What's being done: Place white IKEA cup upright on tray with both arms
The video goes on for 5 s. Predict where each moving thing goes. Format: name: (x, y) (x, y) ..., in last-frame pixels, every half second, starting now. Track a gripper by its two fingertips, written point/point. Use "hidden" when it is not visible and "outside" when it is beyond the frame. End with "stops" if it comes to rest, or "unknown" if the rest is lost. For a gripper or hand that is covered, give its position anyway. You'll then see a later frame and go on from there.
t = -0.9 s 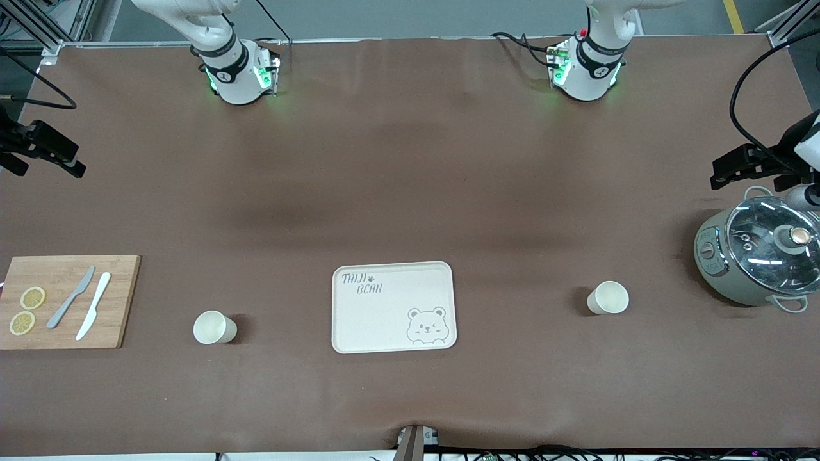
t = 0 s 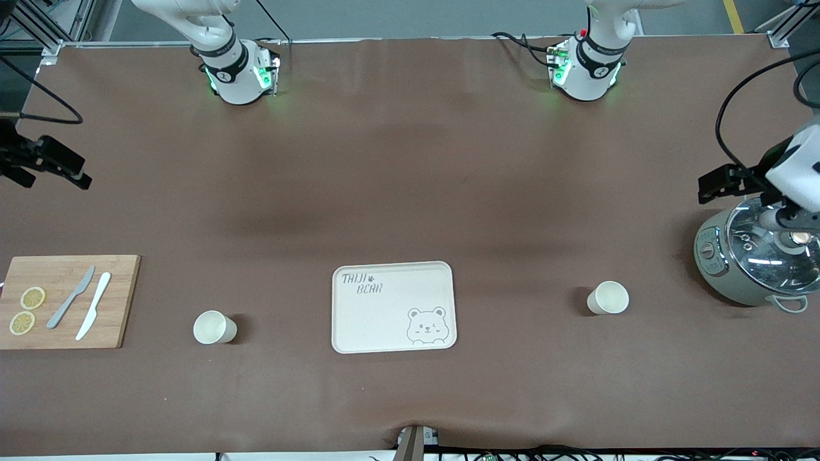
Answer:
white cup: (215, 328) (215, 328) (215, 328) (215, 328) (215, 328) (215, 328) (215, 328) (215, 328) (217, 327) (224, 328) (245, 328)
white cup: (607, 298) (607, 298) (607, 298) (607, 298) (607, 298) (607, 298) (609, 300) (602, 304) (566, 301) (518, 296) (474, 293)
robot's left gripper: (701, 200)/(758, 202) (672, 254)/(722, 258) (643, 285)/(687, 289) (626, 300)/(665, 304) (608, 299)/(644, 304) (613, 300)/(630, 302) (620, 302)/(622, 302) (618, 310)/(620, 310) (586, 305)/(588, 305) (532, 296)/(534, 296) (484, 292)/(485, 292)
robot's right gripper: (36, 184)/(87, 186) (73, 244)/(119, 247) (131, 301)/(171, 303) (157, 319)/(193, 321) (168, 329)/(203, 331) (180, 328)/(214, 330) (190, 326)/(224, 327) (196, 326)/(225, 327) (211, 327)/(213, 327) (213, 328)/(214, 328) (237, 327)/(239, 328)

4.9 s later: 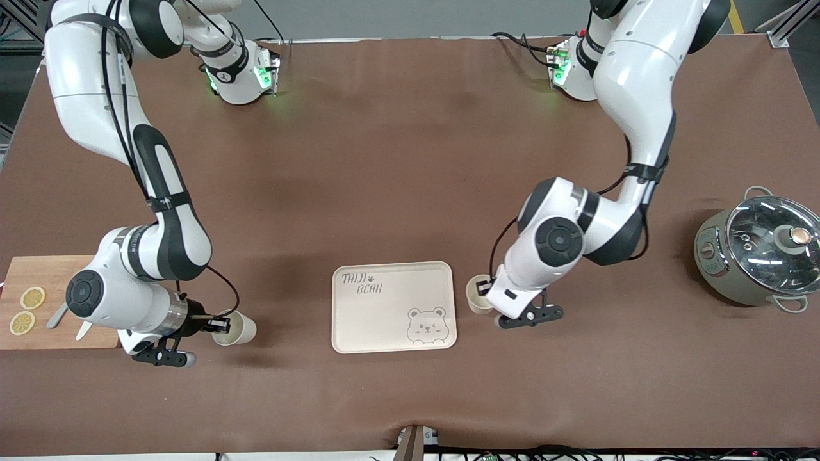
white cup: (234, 329) (283, 324) (317, 313) (342, 307) (352, 305) stops
white cup: (482, 293) (445, 291) (434, 287) stops
robot's left gripper: (494, 293)/(496, 293) (458, 290)/(459, 290) (445, 285)/(446, 285) (437, 290)/(456, 283) (440, 296)/(474, 285) (461, 298)/(499, 291) (501, 293)/(543, 289) (546, 279)/(591, 279) (612, 259)/(659, 260) (675, 239)/(725, 240) (712, 215)/(766, 216)
robot's right gripper: (229, 328)/(230, 328) (277, 321)/(278, 321) (314, 311)/(315, 311) (343, 304)/(344, 304) (344, 306)/(346, 306) (334, 306)/(352, 312) (291, 267)/(329, 279) (183, 118)/(235, 126) (32, 113)/(81, 117) (6, 142)/(55, 148) (3, 143)/(53, 149)

